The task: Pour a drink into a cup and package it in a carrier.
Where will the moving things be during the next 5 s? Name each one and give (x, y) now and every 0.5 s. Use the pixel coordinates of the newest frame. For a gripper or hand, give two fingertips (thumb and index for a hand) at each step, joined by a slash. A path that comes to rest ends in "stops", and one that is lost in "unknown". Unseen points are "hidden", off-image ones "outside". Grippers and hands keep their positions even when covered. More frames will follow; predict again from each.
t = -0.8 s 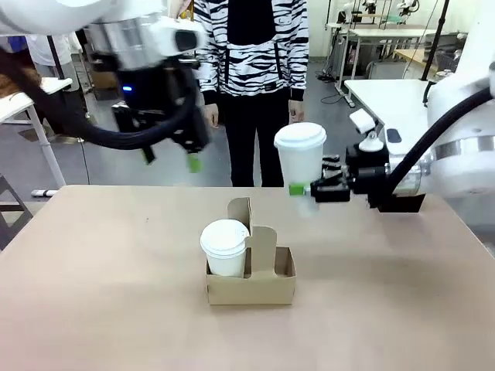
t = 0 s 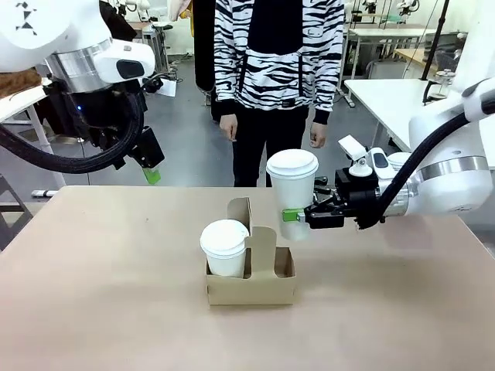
white lidded paper cup: (293, 193) (287, 205) (274, 216) (272, 226) (279, 233) (277, 238) (276, 246) stops
hand on the left: (234, 138)/(232, 141) (229, 145)/(227, 148) (215, 158)/(214, 162) (209, 166)/(207, 171) (217, 174)/(213, 179) (220, 184)/(215, 188) (212, 190)/(207, 196) (209, 197)/(204, 201) (216, 193)/(211, 198) (224, 187)/(219, 192) (235, 183)/(230, 189)
hand on the right: (312, 144)/(316, 148) (311, 145)/(314, 149) (302, 152)/(305, 156) (300, 161)/(303, 165) (309, 169)/(311, 174) (314, 180)/(317, 184) (306, 183)/(309, 187) (310, 185)/(314, 189) (315, 185)/(319, 190) (319, 185)/(324, 190) (327, 184)/(330, 188)
robot's left gripper: (155, 180)/(124, 166) (130, 193)/(105, 178) (126, 209)/(108, 189) (118, 220)/(106, 200) (115, 226)/(102, 207) stops
robot's right gripper: (279, 196)/(282, 214) (271, 207)/(279, 226) (255, 219)/(265, 237) (255, 231)/(266, 249) (258, 240)/(272, 259) (257, 242)/(272, 264) (258, 239)/(273, 264) (272, 232)/(286, 257) (300, 213)/(313, 239) (367, 194)/(372, 215) (398, 204)/(397, 221)

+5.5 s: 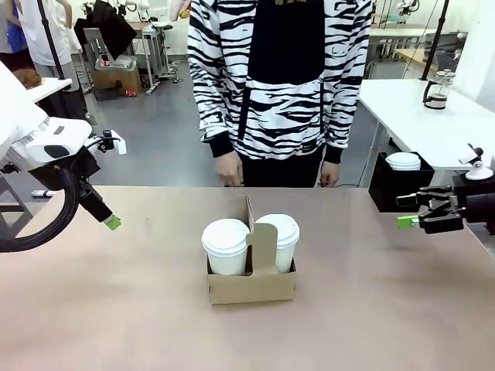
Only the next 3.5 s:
white lidded paper cup: (276, 249) (276, 249) (276, 249) (292, 212) (335, 113) (375, 106) (415, 99) (455, 92)
white lidded paper cup: (227, 254) (227, 254) (227, 254) (250, 218) (323, 117) (363, 110) (402, 103) (442, 96)
brown cardboard cup carrier: (251, 263) (251, 263) (251, 263) (271, 228) (329, 126) (370, 117) (411, 108) (452, 99)
hand on the left: (241, 182)/(237, 187) (231, 155)/(231, 163) (258, 220)/(251, 233) (283, 183)/(280, 192) (350, 73)/(344, 80) (389, 71)/(386, 77) (427, 69)/(428, 73) (466, 66)/(470, 69)
hand on the right: (322, 184)/(325, 188) (318, 182)/(320, 186) (298, 165)/(300, 170) (291, 162)/(292, 165) outside outside outside outside

